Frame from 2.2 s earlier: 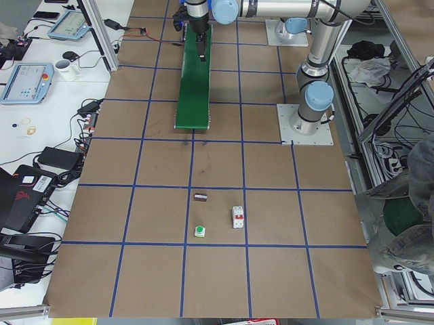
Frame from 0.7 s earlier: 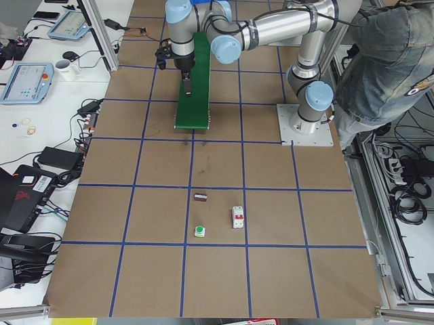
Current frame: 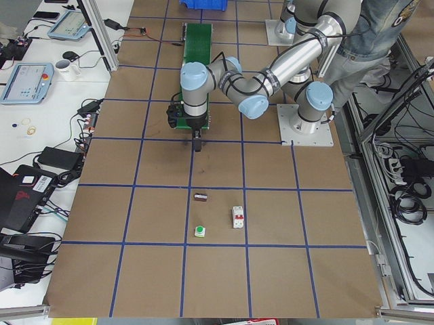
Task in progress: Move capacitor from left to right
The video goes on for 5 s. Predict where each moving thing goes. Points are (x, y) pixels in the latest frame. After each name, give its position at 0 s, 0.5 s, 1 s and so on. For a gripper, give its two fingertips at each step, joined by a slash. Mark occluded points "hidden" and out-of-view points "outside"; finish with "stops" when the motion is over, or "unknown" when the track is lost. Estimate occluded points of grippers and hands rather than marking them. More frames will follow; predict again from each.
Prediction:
dark brown cylindrical capacitor: (201, 197) (201, 197) (201, 197) (201, 197) (201, 197) (201, 197) (201, 197) (201, 197) (200, 196) (198, 191) (196, 186)
robot's left gripper: (197, 150)/(196, 132) (200, 173)/(201, 155) (205, 186)/(207, 168) (207, 192)/(209, 174) (206, 201)/(209, 183) (205, 203)/(207, 185) (203, 205)/(206, 189) (204, 204)/(205, 191) (204, 203)/(205, 193) (204, 202)/(205, 195) (201, 198)/(202, 192)

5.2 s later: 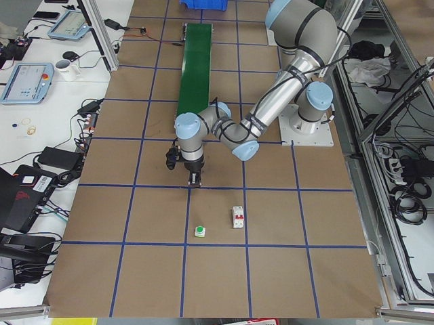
dark brown cylindrical capacitor: (195, 184) (190, 141) (191, 127) (192, 113) (193, 99) (192, 102) (191, 102) (191, 102) (192, 99) (192, 94) (192, 87)
robot's left gripper: (198, 187)/(198, 181) (194, 145)/(193, 139) (192, 114)/(191, 109) (193, 102)/(193, 96) (196, 102)/(196, 96) (196, 104)/(195, 99) (194, 105)/(194, 100) (193, 106)/(193, 100) (195, 108)/(194, 95) (193, 103)/(193, 89) (187, 90)/(187, 77)

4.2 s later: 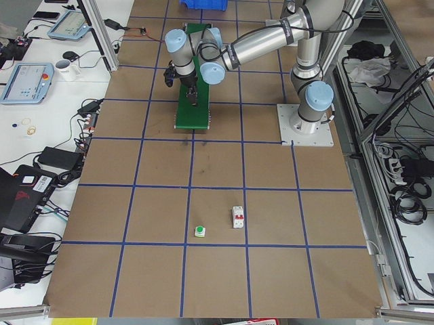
dark brown cylindrical capacitor: (192, 98) (192, 91) (192, 84) (193, 79) (193, 73) (194, 68) (194, 63) (195, 59) (195, 54) (195, 50) (195, 46)
robot's left gripper: (195, 106)/(195, 92) (190, 97)/(190, 83) (186, 87)/(186, 74) (186, 81)/(187, 68) (183, 72)/(186, 59) (184, 67)/(186, 53) stops
robot's right gripper: outside outside (199, 3)/outside (196, 7)/outside (196, 13)/(197, 6) (196, 19)/(196, 12) (198, 24)/(198, 16) (198, 27)/(199, 20) (197, 32)/(198, 25) (198, 35)/(198, 29) (198, 35)/(198, 29)

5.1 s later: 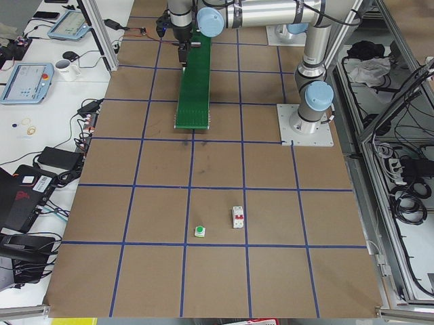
dark brown cylindrical capacitor: (195, 45) (196, 41) (196, 38) (196, 36) hidden hidden hidden hidden hidden hidden hidden
robot's right gripper: (198, 35)/(198, 29) (198, 37)/(198, 30) (198, 39)/(199, 35) (199, 39)/(199, 36) (200, 29)/(200, 27) (201, 1)/outside outside outside outside outside outside

